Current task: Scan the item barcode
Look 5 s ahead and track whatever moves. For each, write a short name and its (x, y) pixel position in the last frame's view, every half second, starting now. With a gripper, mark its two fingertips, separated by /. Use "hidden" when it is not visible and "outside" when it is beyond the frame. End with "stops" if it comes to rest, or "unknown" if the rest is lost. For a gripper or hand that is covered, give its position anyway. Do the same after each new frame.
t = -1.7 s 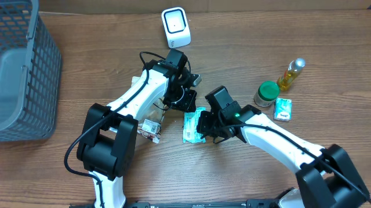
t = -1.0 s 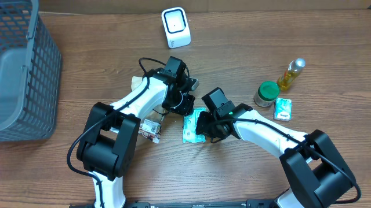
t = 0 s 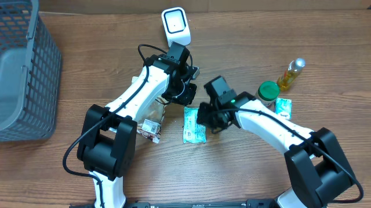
teal snack packet: (194, 125) (195, 125) (196, 125) (196, 126) (196, 128) (196, 128) (196, 128) (196, 128) (197, 128) (197, 131) (198, 133)
robot's left gripper: (189, 102)/(191, 102) (187, 106)/(189, 107) (188, 114)/(190, 114) (189, 115)/(191, 115) (193, 108)/(194, 108) (202, 108)/(203, 109) (198, 114)/(198, 114) (191, 116)/(192, 116) (195, 108)/(195, 108) (202, 115)/(202, 115) (198, 116)/(198, 116)
robot's right gripper: (199, 121)/(199, 121) (200, 110)/(200, 110) (204, 111)/(204, 111) (209, 112)/(209, 112) (215, 123)/(215, 123) (209, 136)/(209, 136) (202, 141)/(202, 141) (200, 142)/(200, 142) (206, 144)/(206, 144) (206, 140)/(206, 140) (209, 132)/(209, 132)

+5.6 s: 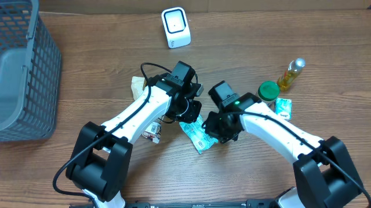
robot's left gripper: (195, 119)/(195, 119) (194, 126)/(194, 126) (191, 125)/(191, 125) (184, 120)/(184, 120) (180, 113)/(185, 113) (177, 122)/(184, 123) (180, 123)/(180, 123) (177, 130)/(178, 130) (183, 123)/(185, 123) (184, 123)/(185, 123) (179, 115)/(185, 116)
robot's right gripper: (211, 136)/(211, 136) (208, 138)/(208, 138) (212, 134)/(212, 134) (215, 134)/(215, 134) (213, 132)/(216, 133) (214, 136)/(217, 137) (217, 135)/(221, 136) (217, 135)/(222, 137) (207, 141)/(212, 142) (194, 148)/(199, 150) (195, 143)/(201, 145)

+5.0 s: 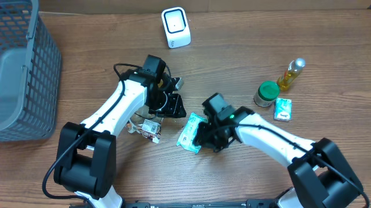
robot's left gripper: (179, 115)/(185, 116) (171, 133)/(181, 134) (173, 134)/(181, 136) (175, 133)/(184, 135) (178, 134)/(187, 136) (177, 134)/(187, 135) (178, 136)/(187, 137) (181, 137)/(187, 138) stops
robot's right gripper: (195, 143)/(201, 145) (206, 124)/(214, 127) (206, 122)/(215, 125) (205, 122)/(215, 125) (206, 121)/(217, 125) (206, 121)/(217, 125) (206, 122)/(217, 125) (204, 124)/(216, 129) (198, 120)/(206, 124) (196, 121)/(203, 124) (194, 119)/(199, 122)

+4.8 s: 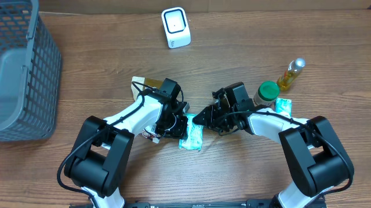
robot's left gripper: (180, 137)/(186, 138) (181, 138)/(186, 138) (178, 128)/(189, 129) (175, 124)/(184, 125) (177, 136)/(184, 137) (178, 139)/(185, 139) (179, 139)/(184, 138) (179, 139)/(184, 138) (177, 129)/(184, 129) (118, 79)/(144, 76) (89, 83)/(118, 75)
robot's right gripper: (194, 121)/(200, 124) (196, 121)/(200, 123) (199, 127)/(202, 129) (201, 128)/(212, 132) (198, 123)/(215, 129) (199, 122)/(215, 128) (196, 122)/(205, 126) (198, 126)/(201, 127) (199, 126)/(199, 126) (199, 128)/(199, 128) (200, 120)/(200, 120)

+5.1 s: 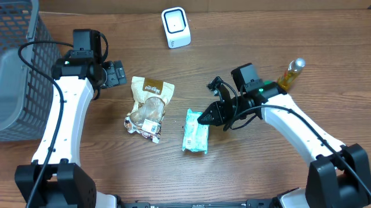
teal snack packet: (196, 132) (201, 132) (203, 131) (206, 132) (210, 107) (214, 70) hidden hidden hidden hidden hidden
robot's right gripper: (201, 121)/(201, 121) (205, 120)/(205, 120) (206, 120)/(206, 120) (208, 120)/(208, 120) (215, 103)/(215, 103) (221, 58)/(221, 58) (203, 31)/(203, 30) (188, 24)/(188, 24) (182, 14)/(182, 14) (177, 13)/(177, 13) (181, 6)/(181, 6)

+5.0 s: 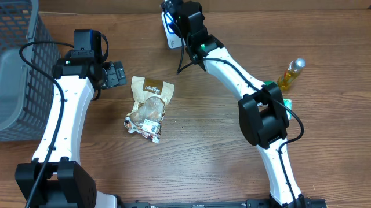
teal snack packet: hidden hidden hidden hidden hidden hidden (232, 101) (243, 127) (248, 132) stops
robot's right gripper: (181, 6)/(181, 6) (182, 7)/(182, 7) (181, 14)/(181, 14) (175, 28)/(175, 28) (175, 26)/(175, 26) (192, 19)/(192, 19) (232, 93)/(232, 93) (241, 121)/(241, 121) (240, 123)/(252, 119) (237, 119)/(250, 116) (230, 128)/(231, 128)

